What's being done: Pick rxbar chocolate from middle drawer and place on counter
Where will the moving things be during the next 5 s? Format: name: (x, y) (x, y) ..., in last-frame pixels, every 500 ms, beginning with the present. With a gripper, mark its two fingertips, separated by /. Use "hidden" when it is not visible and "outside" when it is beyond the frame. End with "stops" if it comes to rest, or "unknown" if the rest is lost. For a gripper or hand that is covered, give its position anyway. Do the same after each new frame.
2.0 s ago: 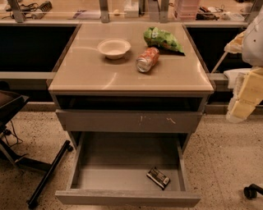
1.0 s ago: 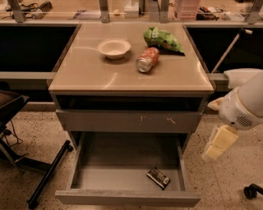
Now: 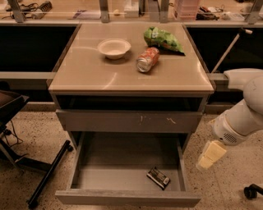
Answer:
robot gripper with yellow fingers: (199, 167)/(209, 123) (175, 168)/(187, 131) (151, 169)/(165, 139) (149, 174)/(163, 144) (148, 178)/(160, 152) (146, 181)/(159, 158) (143, 182)/(159, 159) (141, 180)/(161, 156) (141, 178)/(162, 155) (142, 179)/(165, 150) (140, 180)/(164, 151)

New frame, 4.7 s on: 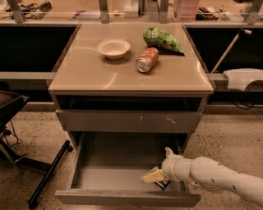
robot gripper with yellow fingers: (142, 179)/(166, 148) (139, 181)/(163, 152) (136, 183)/(160, 156) (136, 182)/(160, 158) (136, 184)/(161, 160) (138, 187)/(163, 162) (139, 187)/(164, 163) (140, 184)/(164, 164) (144, 179)/(165, 164) (149, 174)/(162, 166) (149, 173)/(160, 167)

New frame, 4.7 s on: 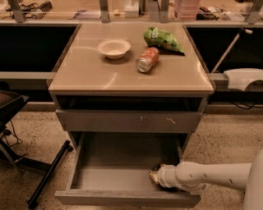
black rxbar chocolate bar: (160, 177) (159, 177) (157, 174) (155, 167) (153, 165) (159, 162) (166, 159) (171, 155) (167, 147) (165, 133) (163, 119)
robot gripper with yellow fingers: (150, 173)/(161, 166) (149, 173)/(160, 167) (147, 169)/(156, 163) (144, 161)/(153, 154) (142, 159)/(152, 151) (147, 154)/(159, 147) (156, 150)/(168, 144) (161, 146)/(174, 140) (156, 139)/(169, 132) (153, 127)/(168, 118) (150, 115)/(167, 103)

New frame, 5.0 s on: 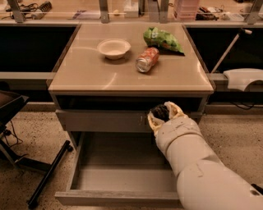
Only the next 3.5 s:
black rxbar chocolate bar: (163, 119) (163, 111) (163, 91) (166, 71) (172, 63) (177, 61) (181, 68) (183, 73)
robot gripper with yellow fingers: (150, 115)/(167, 103) (150, 105)/(167, 94) (150, 84)/(165, 73) (152, 62)/(166, 53) (159, 54)/(172, 46) (165, 51)/(177, 44) (170, 59)/(181, 52) (173, 64)/(184, 57)

